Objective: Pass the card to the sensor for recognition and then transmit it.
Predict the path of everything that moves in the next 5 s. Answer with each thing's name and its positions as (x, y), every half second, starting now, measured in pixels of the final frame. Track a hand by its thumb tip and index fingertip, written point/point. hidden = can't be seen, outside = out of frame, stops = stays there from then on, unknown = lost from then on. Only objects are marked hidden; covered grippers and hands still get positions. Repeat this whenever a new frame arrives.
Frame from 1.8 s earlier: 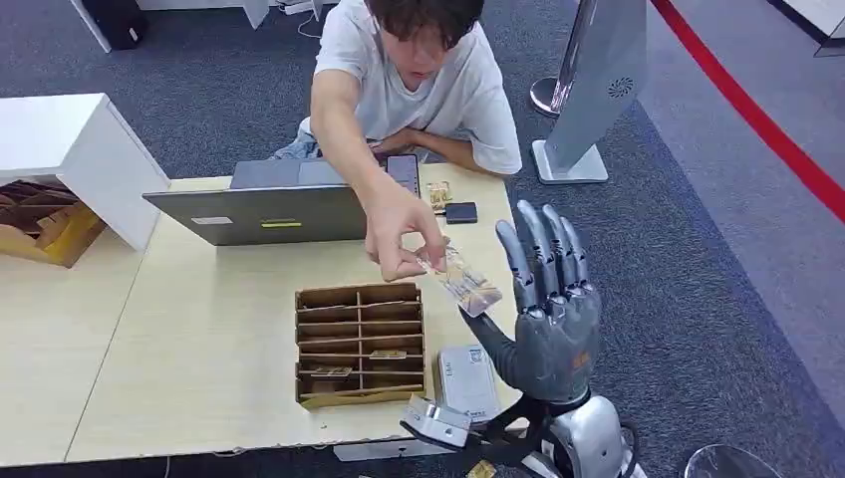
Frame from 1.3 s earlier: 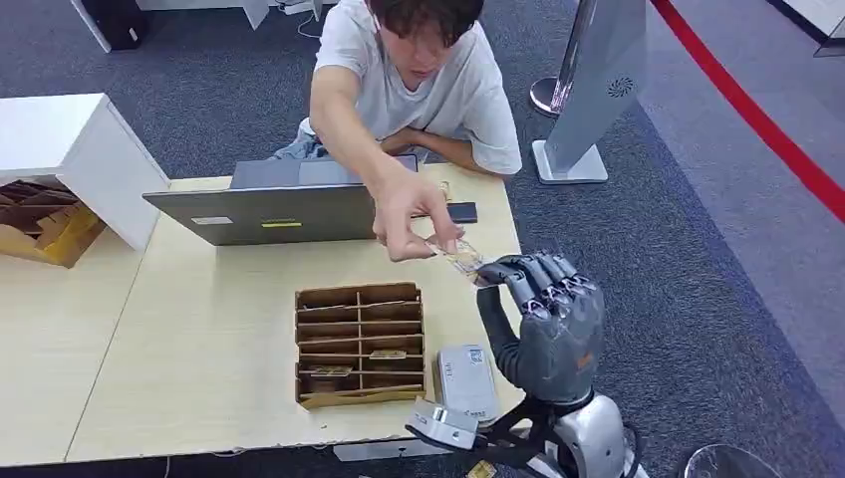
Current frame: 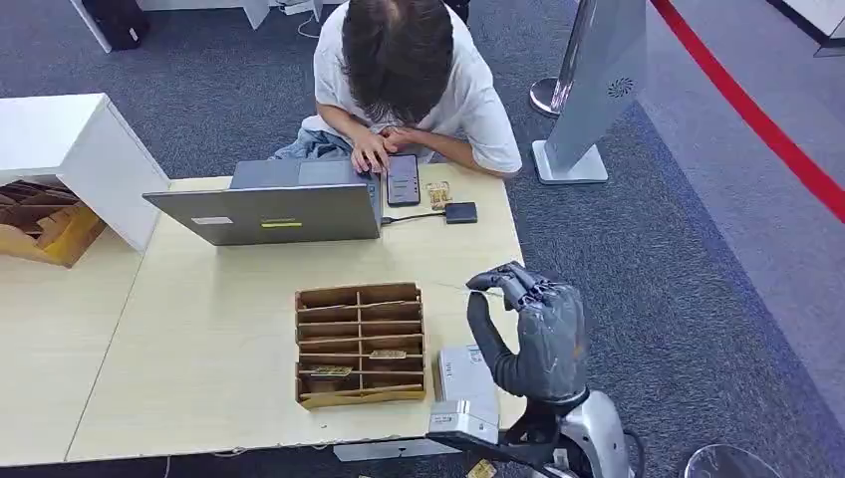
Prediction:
long gold patterned card: (469, 289) (449, 317) (450, 329) (452, 338) (457, 345) (462, 351) (466, 360) (464, 368) stops
robot hand: (475, 296)/(469, 284) (474, 318)/(470, 305) (475, 330)/(473, 313) (475, 338)/(474, 321) (479, 344)/(479, 327) (483, 350)/(483, 334) (486, 358)/(487, 343) (483, 365)/(485, 351) (479, 369)/(482, 357) stops
human hand on the left: (385, 154)/(384, 170) (389, 149)/(387, 169) (391, 147)/(385, 162) (400, 145)/(408, 160) (396, 145)/(403, 160) (393, 145)/(399, 160) (395, 145)/(402, 161) (401, 146)/(407, 164) (399, 149)/(397, 169) (400, 148)/(398, 168) (400, 145)/(404, 161)

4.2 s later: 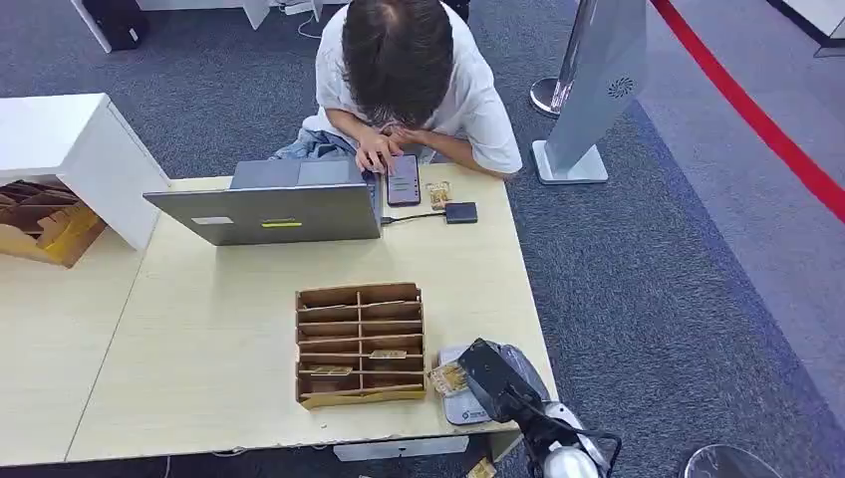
long gold patterned card: (459, 375) (463, 372) (472, 373) (479, 378) (483, 383) (485, 383) (484, 383) (483, 383) (480, 381) (475, 370) (473, 350)
robot hand: (478, 371)/(481, 359) (480, 370)/(482, 358) (488, 371)/(491, 359) (496, 377)/(500, 364) (500, 382)/(506, 368) (502, 382)/(507, 368) (501, 382)/(506, 368) (500, 382)/(505, 368) (497, 379)/(502, 366) (493, 368)/(498, 354) (494, 350)/(496, 334)

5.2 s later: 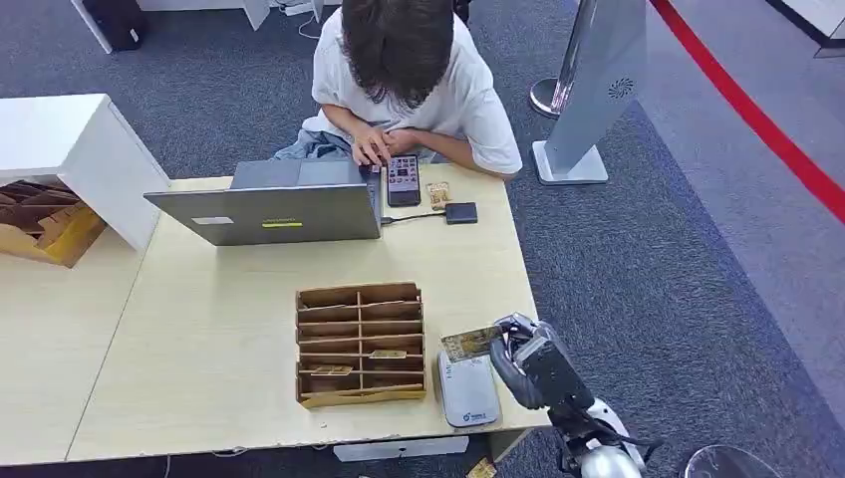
long gold patterned card: (474, 342) (473, 320) (458, 299) (445, 287) (428, 273) (411, 256) (412, 242) (413, 228) (409, 210) (384, 146) (380, 129)
robot hand: (495, 343)/(496, 326) (500, 322)/(496, 306) (484, 303)/(478, 290) (469, 292)/(461, 280) (446, 278)/(439, 267) (424, 262)/(416, 250) (425, 250)/(418, 237) (426, 239)/(419, 224) (424, 235)/(422, 210) (413, 257)/(435, 184) (401, 279)/(443, 183)
human hand on the left: (388, 144)/(388, 161) (389, 145)/(392, 162) (393, 147)/(394, 165) (395, 148)/(395, 166) (393, 146)/(392, 162) (393, 147)/(389, 162) (404, 170)/(393, 193) (415, 193)/(396, 225) (415, 199)/(399, 232) (382, 139)/(375, 165) (382, 125)/(372, 145)

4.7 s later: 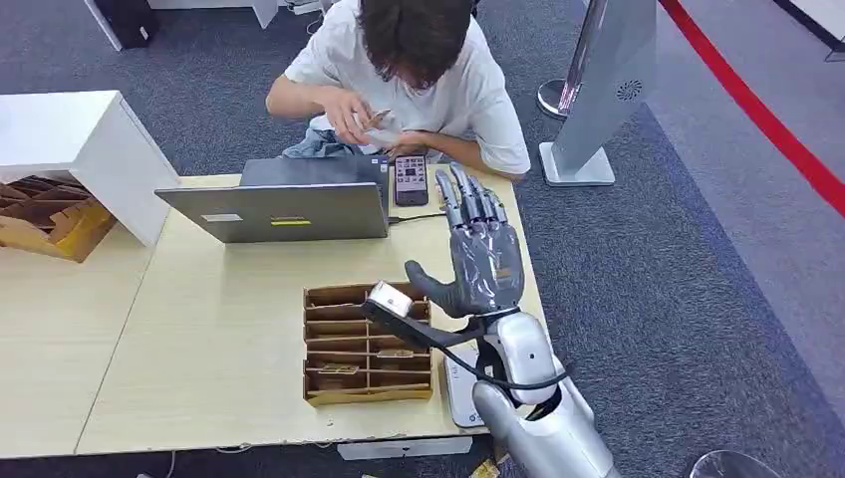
long gold patterned card: (374, 120) (385, 134) (387, 136) (388, 133) (389, 131) (387, 129) (388, 126) (392, 132) (392, 131) (392, 131) hidden
robot hand: (408, 265)/(440, 173) (396, 289)/(445, 189) (393, 325)/(442, 225) (393, 361)/(429, 263) (393, 379)/(396, 291) (388, 391)/(376, 315) (388, 390)/(374, 337) (390, 384)/(377, 349) (387, 378)/(376, 346) stops
human hand on the left: (368, 115)/(366, 139) (390, 131)/(376, 149) (396, 131)/(378, 151) (397, 125)/(377, 149) (397, 120)/(377, 147) (397, 119)/(377, 145) (396, 113)/(377, 141) (403, 127)/(379, 148) (403, 126)/(380, 148) (404, 126)/(381, 148) (403, 129)/(385, 153)

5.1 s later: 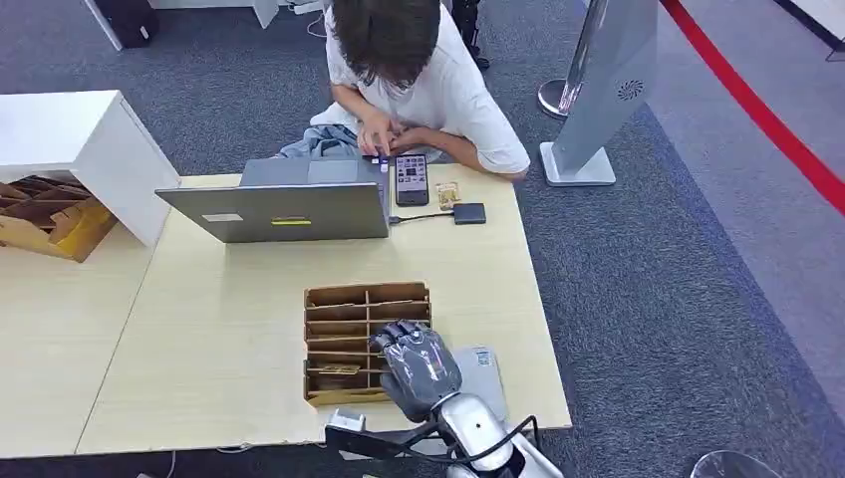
small gold patterned card: (395, 357) (395, 357) (397, 356) (401, 354) (404, 351) (402, 341) (399, 309) (407, 284) (413, 275) (411, 256) (411, 250)
robot hand: (384, 376)/(371, 343) (385, 376)/(374, 346) (389, 369)/(379, 343) (392, 362)/(385, 342) (393, 357)/(388, 341) (389, 349)/(386, 332) (393, 319)/(390, 304) (401, 302)/(399, 287) (407, 297)/(405, 281) (404, 273)/(401, 259) (403, 267)/(401, 253)
human hand on the left: (400, 132)/(387, 156) (404, 136)/(408, 158) (417, 139)/(417, 165) (423, 140)/(419, 167) (419, 139)/(413, 164) (420, 140)/(413, 166) (422, 141)/(414, 166) (424, 141)/(415, 166) (397, 136)/(385, 153) (403, 214)/(385, 255) (403, 223)/(389, 246)

